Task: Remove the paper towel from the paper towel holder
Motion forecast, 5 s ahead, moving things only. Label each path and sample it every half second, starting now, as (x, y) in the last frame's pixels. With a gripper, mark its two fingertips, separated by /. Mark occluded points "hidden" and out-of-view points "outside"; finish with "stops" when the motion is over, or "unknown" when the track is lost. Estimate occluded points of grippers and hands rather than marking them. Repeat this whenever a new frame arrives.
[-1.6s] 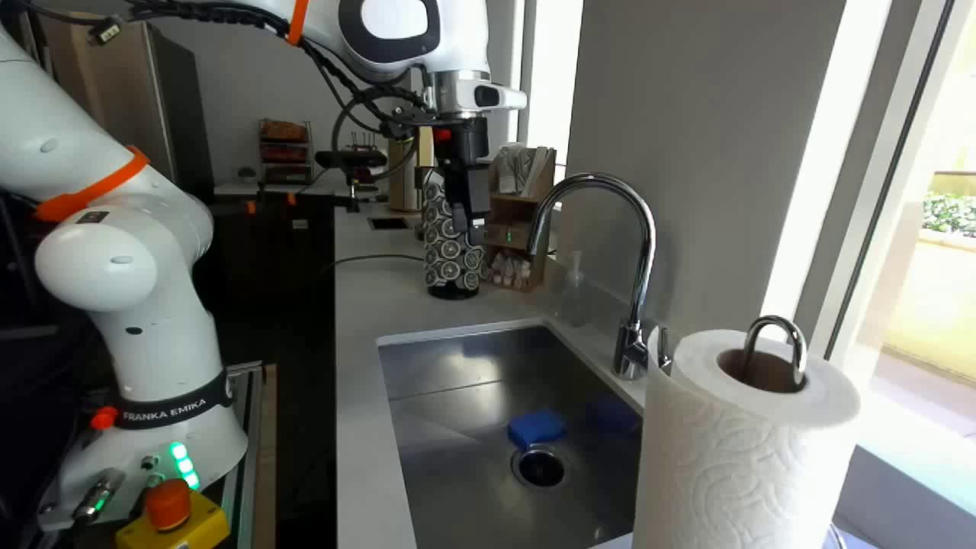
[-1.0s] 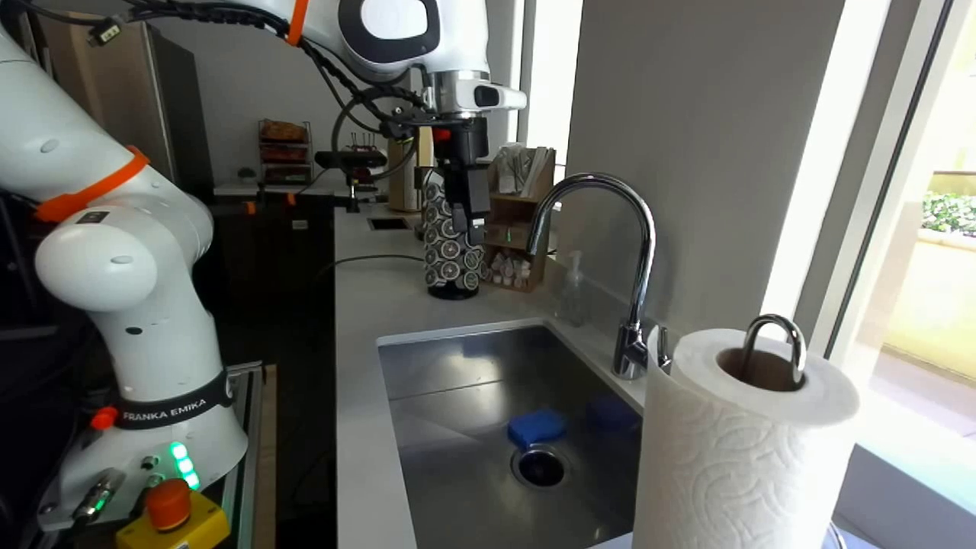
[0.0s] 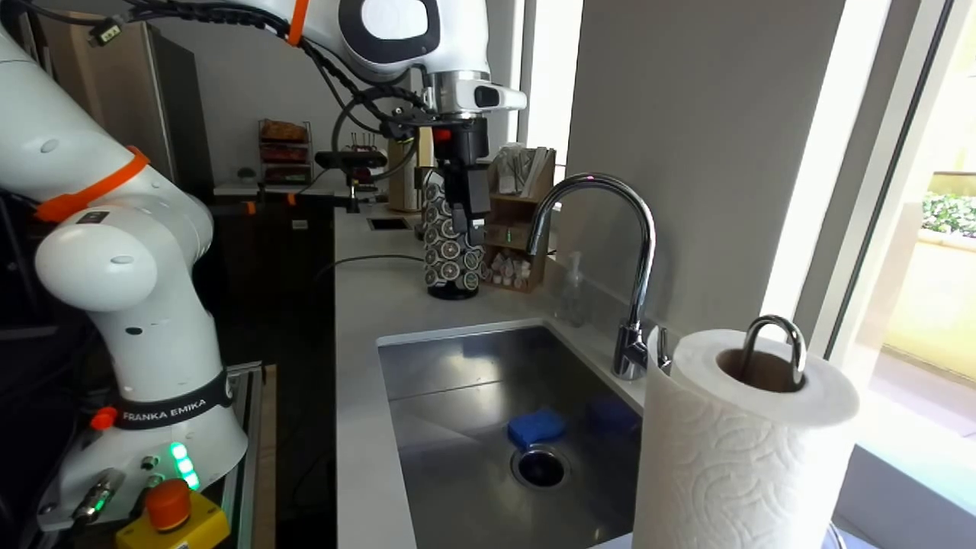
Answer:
gripper: (477, 245)/(461, 234) (479, 246)/(469, 232) (460, 235)/(471, 214) (440, 239)/(472, 212) (442, 237)/(481, 208) (461, 268)/(537, 210) (526, 312)/(606, 239) (539, 310)/(618, 237) (632, 321)/(677, 250) (702, 359)/(710, 284) (740, 378)/(725, 299)

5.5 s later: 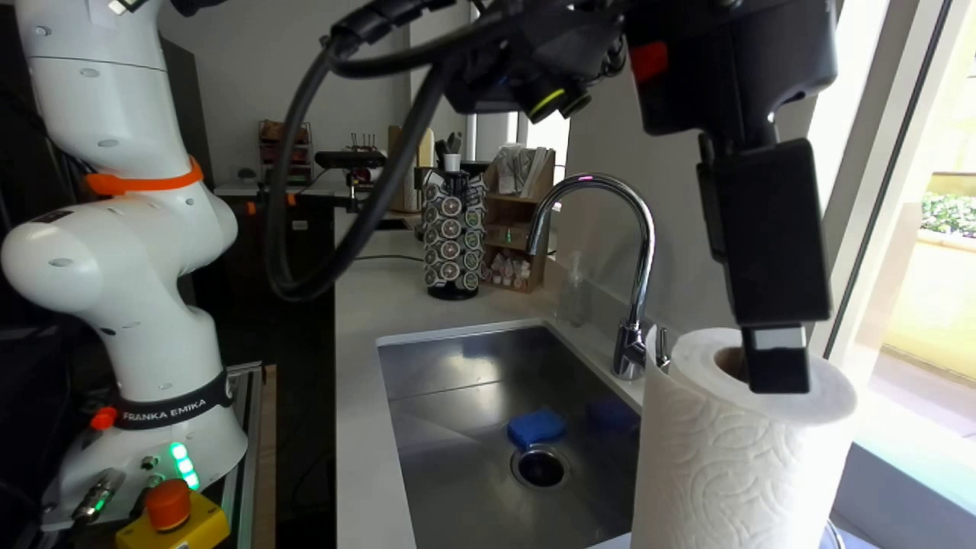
gripper: (778, 389)/(747, 306) (775, 406)/(744, 319) (773, 412)/(741, 325) (775, 411)/(743, 324) (775, 412)/(748, 328) (768, 419)/(748, 334) (757, 424)/(742, 338) (757, 421)/(746, 333) (751, 422)/(751, 331) stops

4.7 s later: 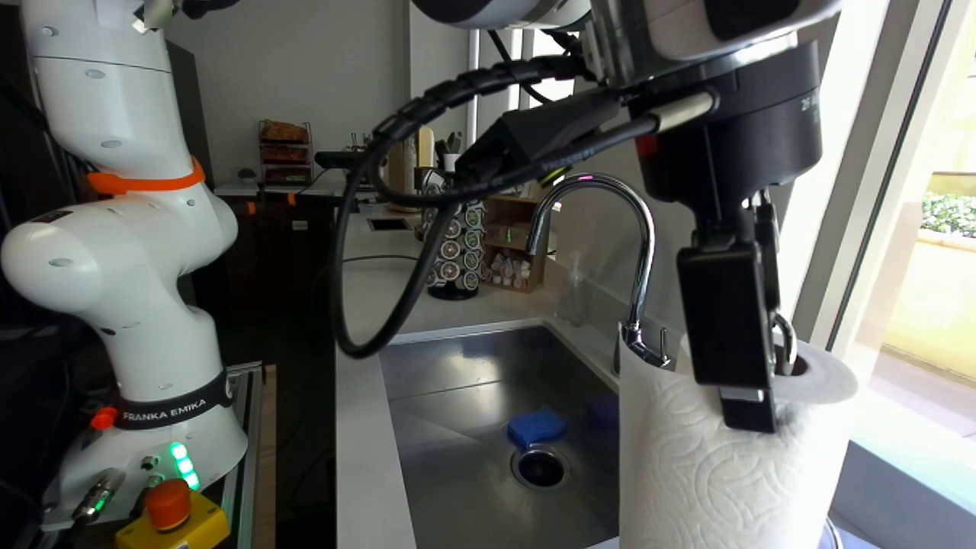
white paper towel roll: (734, 488) (734, 486) (742, 483) (745, 482) (749, 481) (756, 477) (774, 461) (792, 437) (807, 390) (816, 311) (825, 241)
gripper: (749, 427)/(753, 334) (753, 421)/(756, 344) (761, 404)/(762, 353) (762, 394)/(765, 353) (762, 392)/(766, 355) (767, 394)/(773, 356) (801, 363)/(805, 326) (833, 322)/(835, 286) (880, 229)/(875, 201) (912, 96)/(900, 83) outside

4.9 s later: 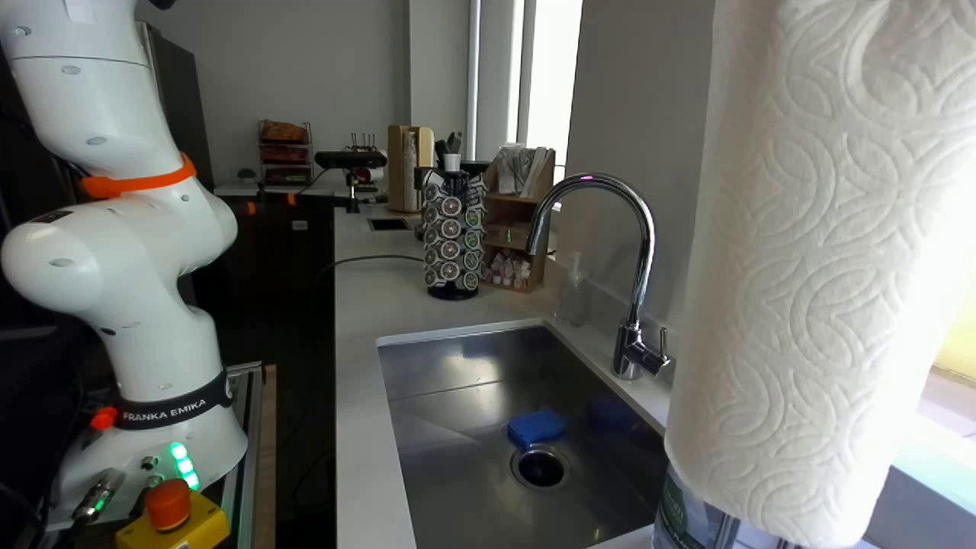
white paper towel roll: (824, 249) (836, 195) (848, 141) (883, 92) (915, 50) (941, 75) (965, 123) (971, 216) (973, 334) (973, 419) (970, 451)

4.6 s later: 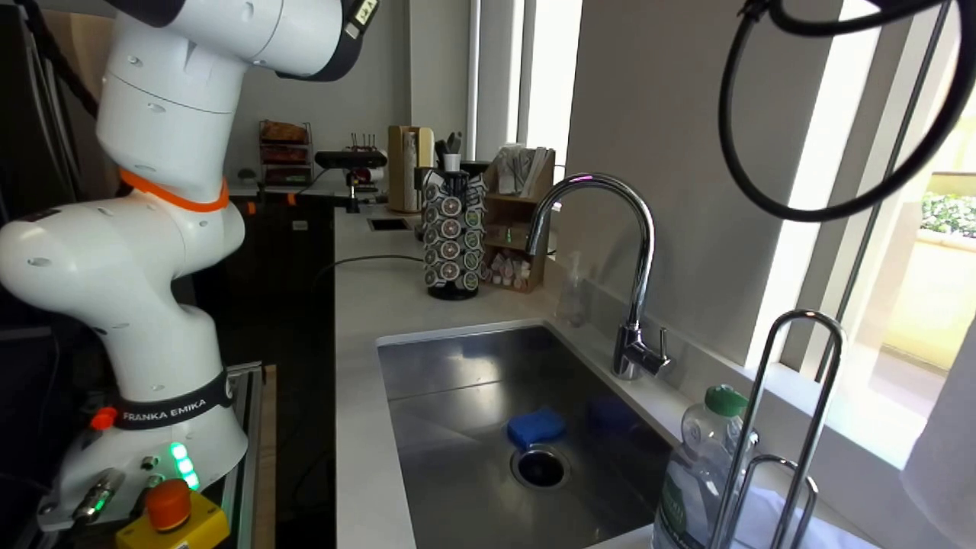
white paper towel roll: (973, 435) (969, 455) (965, 476) (961, 497) (959, 511) (960, 519) (963, 525) stops
gripper: outside outside outside outside outside outside outside outside outside outside outside/(943, 129)

